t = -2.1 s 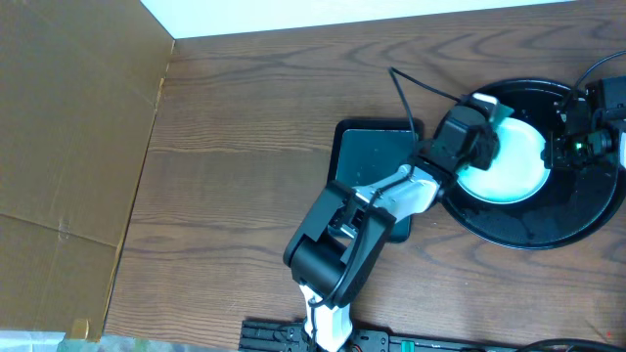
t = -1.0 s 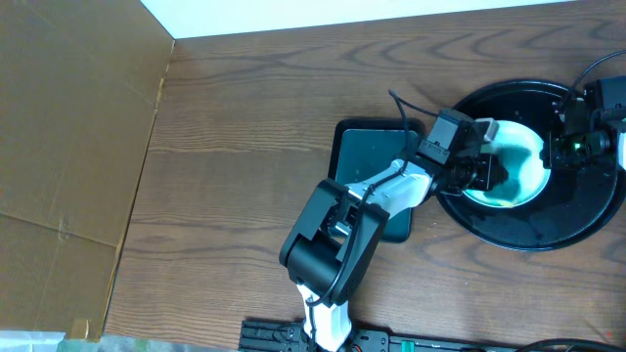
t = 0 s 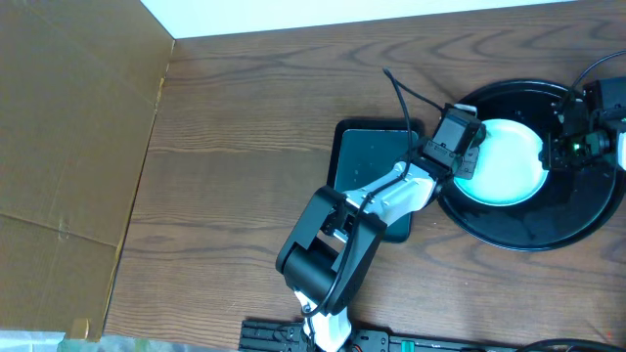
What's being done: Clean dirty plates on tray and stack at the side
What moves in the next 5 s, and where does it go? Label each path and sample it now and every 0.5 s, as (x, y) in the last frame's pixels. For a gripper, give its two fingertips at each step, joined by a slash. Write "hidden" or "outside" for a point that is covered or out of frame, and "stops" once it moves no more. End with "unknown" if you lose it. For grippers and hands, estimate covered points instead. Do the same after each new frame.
pale green plate: (500, 162) (510, 153) (520, 143) (534, 126) (548, 109) (548, 107) (548, 105) (552, 111) hidden hidden hidden
green sponge: hidden hidden (376, 164) (368, 168) (357, 173) stops
left gripper: (464, 149)/(475, 156) (424, 154)/(438, 160) (384, 159)/(400, 164) (360, 163)/(382, 168) (348, 165)/(378, 171) (334, 158)/(377, 165) (321, 151)/(376, 159) (315, 148)/(376, 156) stops
right gripper: (539, 154)/(545, 160) (539, 148)/(547, 153) (540, 142)/(550, 146) (545, 132)/(556, 132) (552, 121)/(562, 118) (550, 119)/(560, 116) (549, 118)/(558, 113) (552, 125)/(561, 120) outside outside outside

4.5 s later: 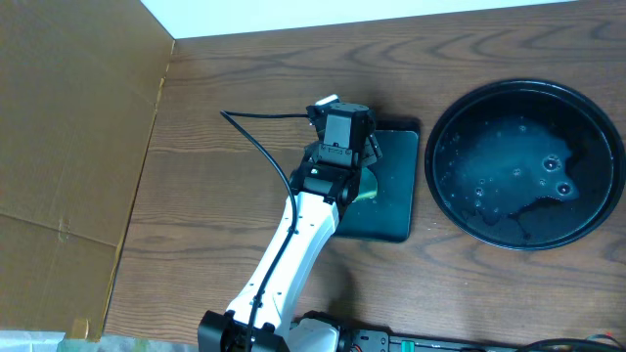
left gripper: (315, 148)/(376, 156) (315, 148)/(376, 156) (315, 148)/(376, 156) (315, 148)/(376, 156) (315, 148)/(376, 156) (315, 148)/(376, 156) (315, 148)/(376, 156) (315, 148)/(376, 156) (315, 148)/(376, 156) (313, 154)/(372, 162) (309, 169)/(362, 177)
right gripper: outside outside outside (555, 166)/(559, 197) (541, 183)/(547, 214) (559, 189)/(563, 224) (584, 195)/(586, 232) (591, 200)/(604, 229) (598, 205)/(623, 227) stops

